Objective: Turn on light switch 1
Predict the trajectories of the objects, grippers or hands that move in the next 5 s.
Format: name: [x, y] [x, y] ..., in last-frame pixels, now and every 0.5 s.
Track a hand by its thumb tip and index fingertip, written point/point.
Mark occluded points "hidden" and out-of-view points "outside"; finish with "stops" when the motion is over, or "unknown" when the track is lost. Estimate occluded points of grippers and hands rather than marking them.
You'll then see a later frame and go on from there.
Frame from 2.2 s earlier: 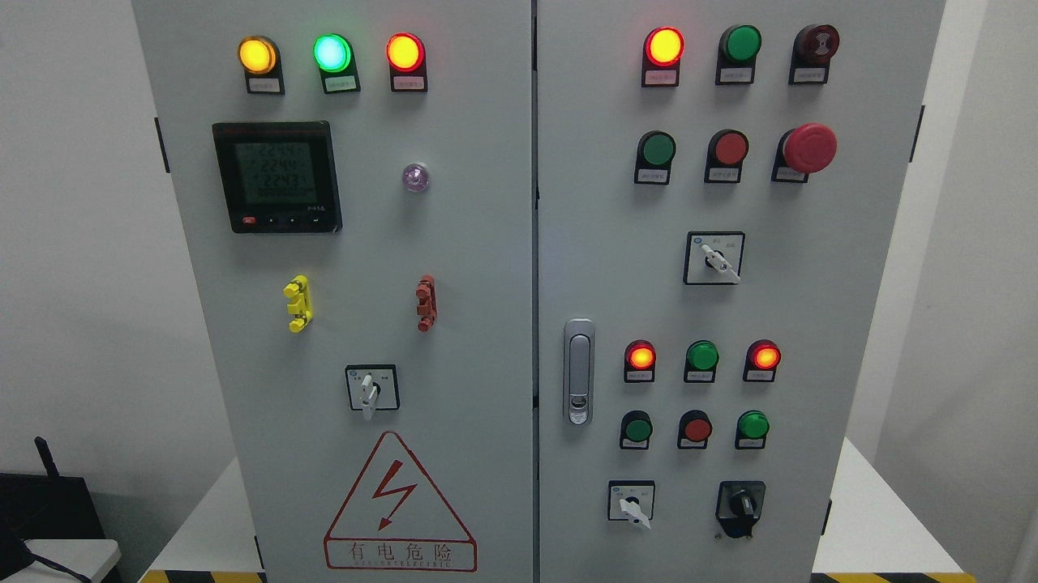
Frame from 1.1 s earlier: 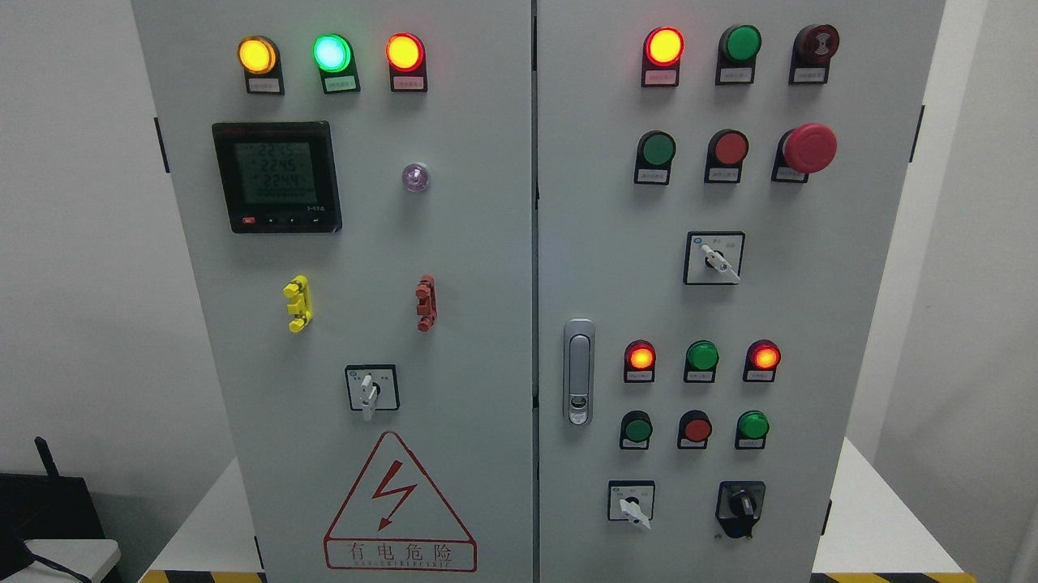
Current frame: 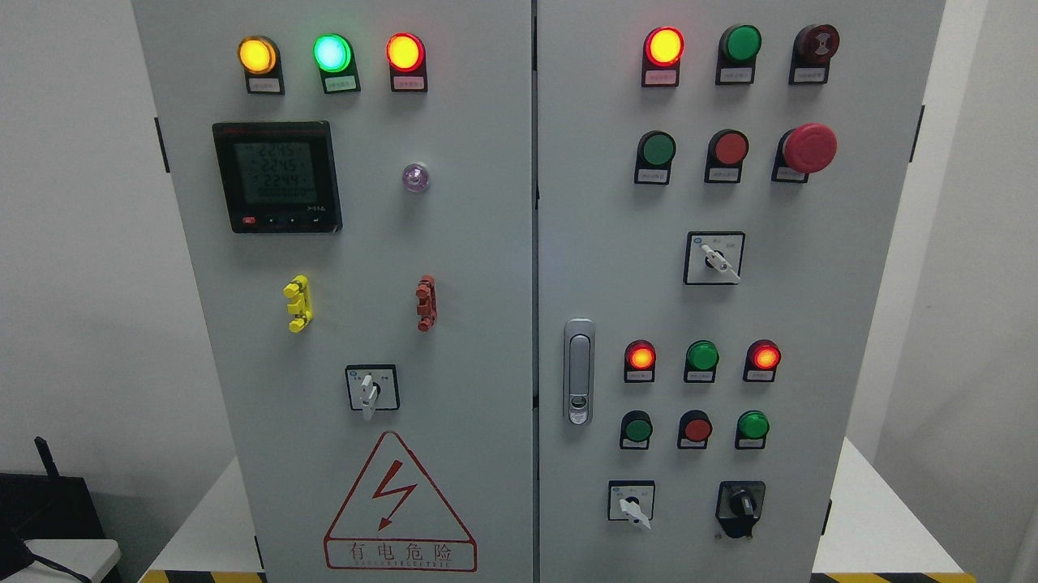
dark grey robot hand: outside outside outside outside outside outside [112, 538]/[122, 556] [196, 488]/[211, 505] [269, 457]/[281, 468] [306, 437]/[304, 458] [343, 418]/[326, 448]

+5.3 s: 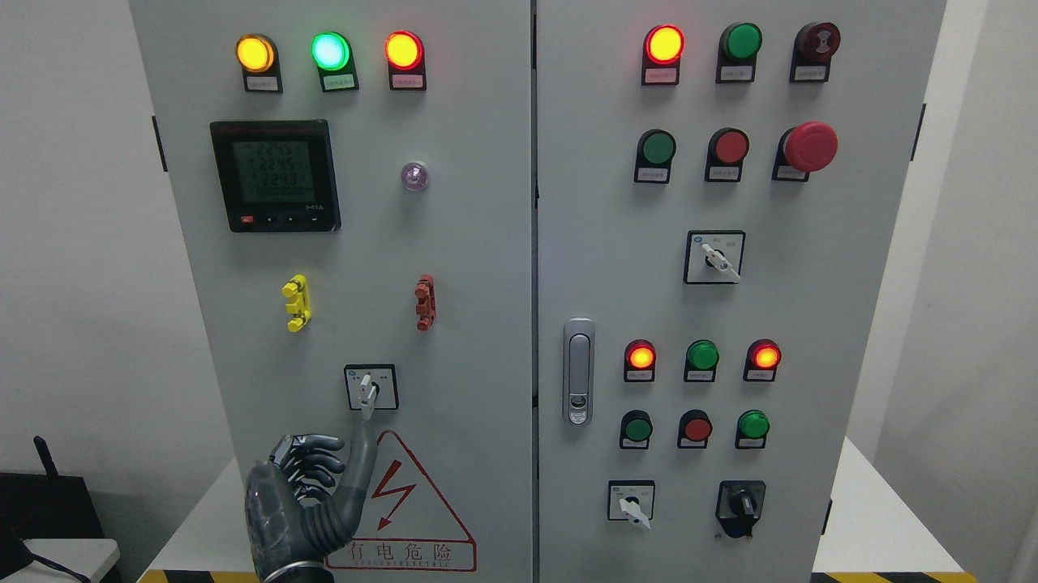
dark grey robot hand: [367, 406]/[341, 442] [368, 402]/[342, 431] [374, 400]/[346, 424] [378, 396]/[351, 418] [382, 393]/[355, 411] [385, 389]/[358, 407] [386, 386]/[357, 404] [382, 383]/[358, 403] stops

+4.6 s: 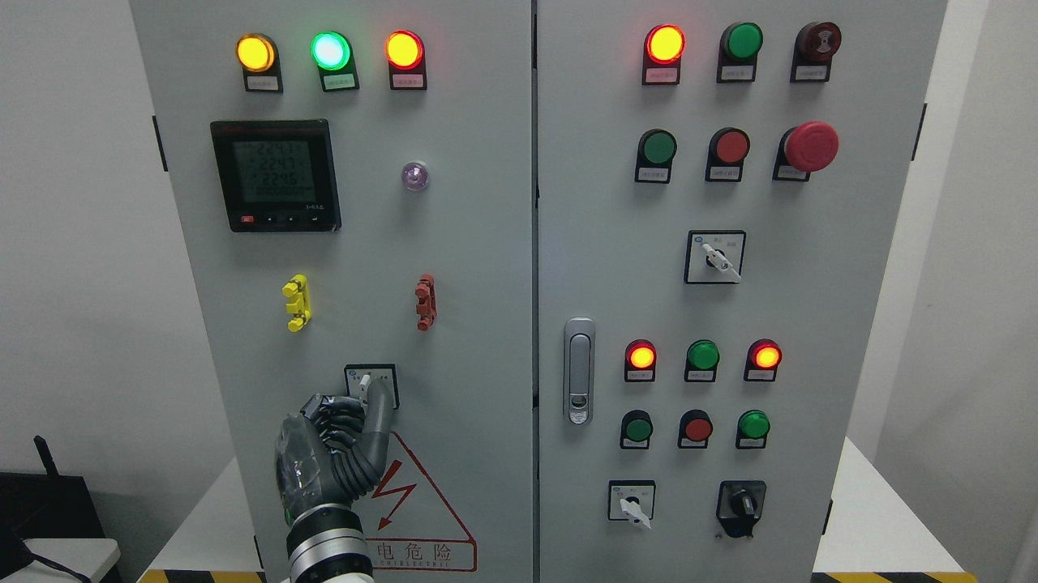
dark grey robot hand: [379, 381]/[362, 403] [379, 381]/[363, 404] [379, 381]/[363, 403] [375, 381]/[360, 403] [367, 381]/[357, 402] [360, 380]/[356, 402] [358, 379]/[357, 403] [370, 374]/[354, 400] [376, 381]/[357, 409] [373, 395]/[358, 426] [347, 441]/[332, 471]

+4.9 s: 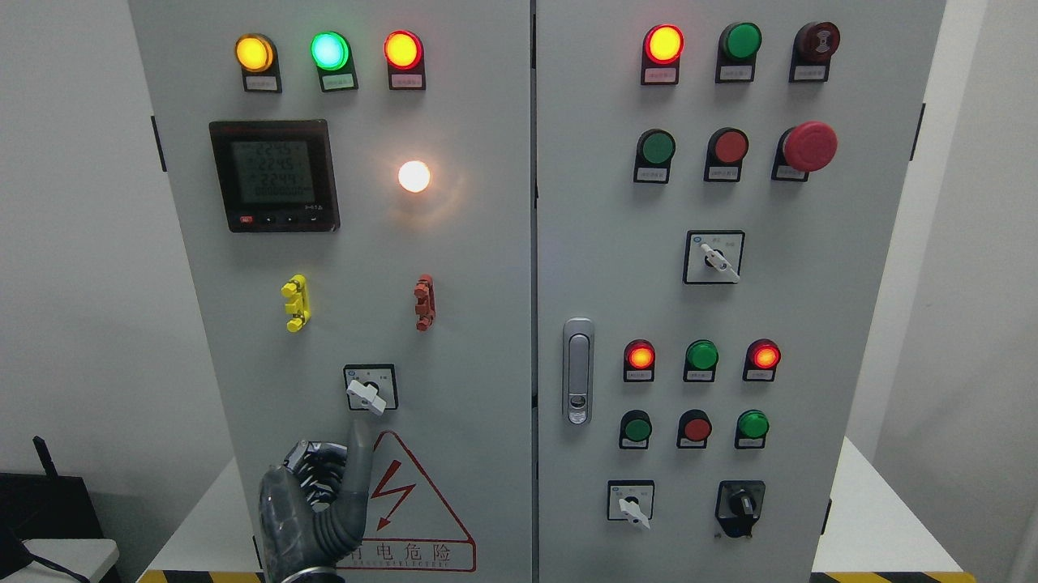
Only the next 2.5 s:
dark grey robot hand: [360, 418]/[345, 450] [286, 550]/[268, 570] outside outside outside outside

